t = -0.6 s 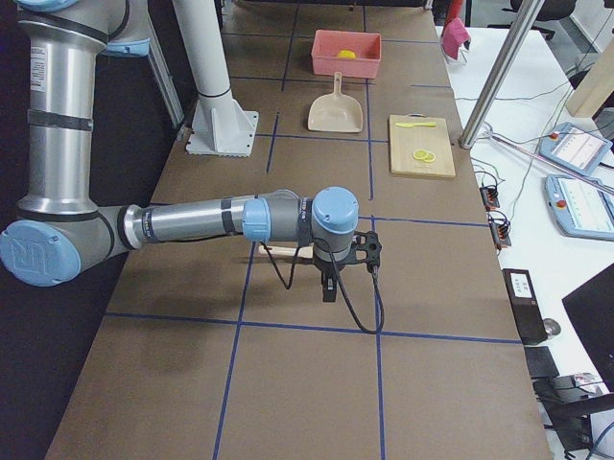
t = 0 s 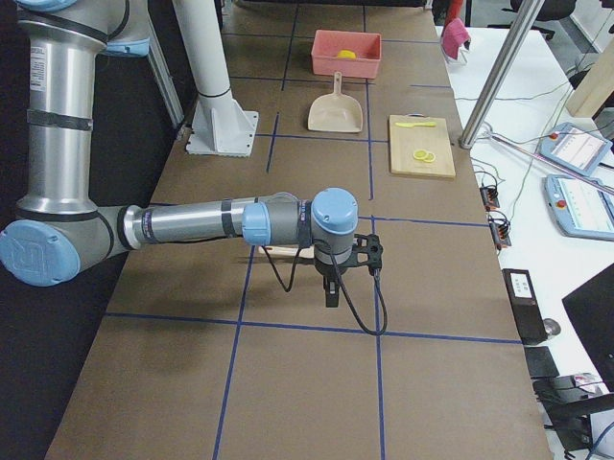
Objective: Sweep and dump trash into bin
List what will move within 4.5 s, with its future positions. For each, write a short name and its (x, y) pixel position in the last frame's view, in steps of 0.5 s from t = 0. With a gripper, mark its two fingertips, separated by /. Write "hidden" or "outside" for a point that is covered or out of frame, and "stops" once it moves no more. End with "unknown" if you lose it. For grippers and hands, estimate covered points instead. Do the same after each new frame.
robot's right gripper: (330, 268)/(331, 301) (334, 265)/(334, 298) (335, 264)/(336, 297) (335, 265)/(335, 298) (334, 266)/(334, 299) (334, 268)/(333, 301) (331, 284)/(328, 318) (329, 289)/(326, 323) stops

